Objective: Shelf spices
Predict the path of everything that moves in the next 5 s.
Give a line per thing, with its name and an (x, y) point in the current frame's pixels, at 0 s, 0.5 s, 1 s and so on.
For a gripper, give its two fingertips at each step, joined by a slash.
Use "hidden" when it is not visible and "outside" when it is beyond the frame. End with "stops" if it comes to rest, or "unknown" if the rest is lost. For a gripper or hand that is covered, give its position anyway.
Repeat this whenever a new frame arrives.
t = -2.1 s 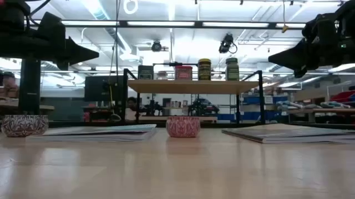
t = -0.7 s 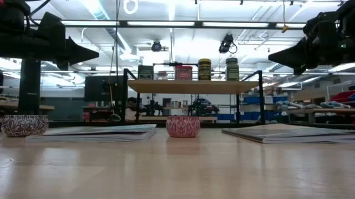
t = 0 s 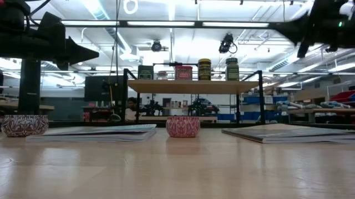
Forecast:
green-lidded spice jar: (232, 70) (232, 70) (232, 70) (232, 70) (232, 70) (232, 70) (232, 70) (232, 70) (233, 70) (232, 64) (224, 62)
robot's left gripper: (99, 54)/(99, 54) (98, 40)/(98, 40) (97, 34)/(97, 34) (91, 15)/(91, 15) outside outside outside outside outside outside (131, 7)/(133, 5)
robot's right gripper: (273, 23)/(273, 24) (268, 2)/(268, 3) (233, 12)/(233, 12) (227, 34)/(227, 34) (232, 31)/(232, 31) (236, 39)/(236, 39) (233, 41)/(236, 47) (227, 54)/(235, 57) (222, 72)/(231, 73) (223, 66)/(229, 67) (216, 29)/(219, 35)

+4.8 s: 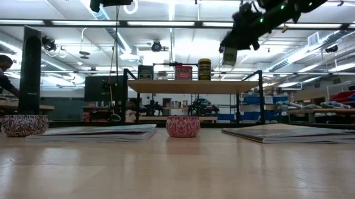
green-lidded spice jar: (230, 54) (216, 73) (201, 92) (197, 99) (195, 103) (193, 108) stops
robot's left gripper: (132, 4)/(134, 1) (131, 8)/(133, 6) (131, 9)/(133, 6) (131, 9)/(133, 6) (131, 9)/(133, 6) (132, 9)/(134, 6) (142, 20)/(144, 18) (149, 25)/(153, 23) stops
robot's right gripper: (220, 43)/(225, 48) (206, 27)/(208, 36) (183, 83)/(186, 87) (178, 97)/(180, 99) (176, 93)/(178, 96) (176, 42)/(179, 48) (208, 15)/(214, 18) (209, 42)/(216, 46) (203, 58)/(212, 61) (201, 58)/(210, 63) (196, 65)/(204, 70)

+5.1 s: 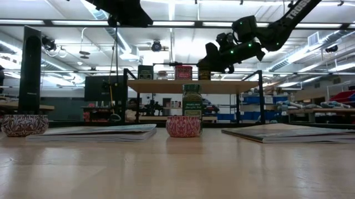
yellow-lidded seasoning can: (204, 71) (200, 53) (199, 27) (181, 36) (161, 63) (164, 75) (173, 46) (204, 33) (216, 76) (215, 92) (213, 99)
robot's right gripper: (197, 65)/(203, 69) (194, 48)/(199, 52) (196, 14)/(199, 21) (171, 21)/(174, 30) (153, 53)/(158, 60) (156, 65)/(161, 71) (161, 28)/(164, 37) (199, 9)/(200, 19) (202, 62)/(205, 70) (203, 84)/(206, 91) (201, 78)/(204, 88)

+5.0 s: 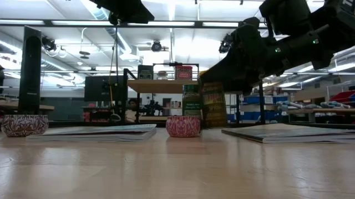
red smoked paprika tin: (184, 75) (184, 75) (184, 75) (184, 75) (184, 75) (184, 75) (184, 75) (184, 75) (183, 75) (179, 73) (177, 59)
robot's right gripper: (201, 78)/(204, 88) (199, 66)/(202, 78) (199, 34)/(205, 45) (194, 45)/(200, 50) (193, 64)/(196, 68) (192, 63)/(195, 67) (192, 61)/(195, 65) (191, 63)/(194, 67) (186, 71)/(189, 74) (179, 71)/(181, 74) (178, 58)/(179, 62)

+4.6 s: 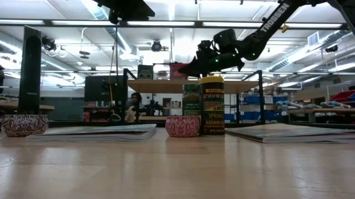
red smoked paprika tin: (179, 73) (177, 56) (175, 39) (170, 27) (154, 34) (137, 42) (124, 48) (125, 51) (125, 54) (126, 55) (127, 56)
robot's right gripper: (178, 70)/(180, 72) (178, 50)/(179, 54) (182, 17)/(183, 21) (169, 23)/(170, 29) (143, 37)/(143, 46) (130, 38)/(130, 48) (130, 30)/(129, 42) (135, 51)/(135, 62) (129, 35)/(131, 47) (129, 41)/(133, 51) (129, 42)/(133, 51)

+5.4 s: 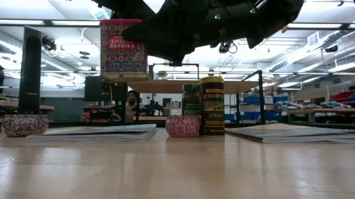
red smoked paprika tin: (124, 51) (158, 20) (175, 42) (169, 56) (149, 81) (129, 23) (177, 33) (226, 44) (257, 89) (263, 104) (268, 111)
robot's right gripper: (128, 35)/(131, 46) (161, 11)/(163, 19) (174, 26)/(173, 39) (168, 42)/(169, 55) (148, 66)/(152, 75) (132, 13)/(136, 25) (165, 21)/(169, 26) (225, 36)/(228, 41) (256, 87)/(259, 91) (256, 87)/(260, 95) (245, 66)/(248, 74)

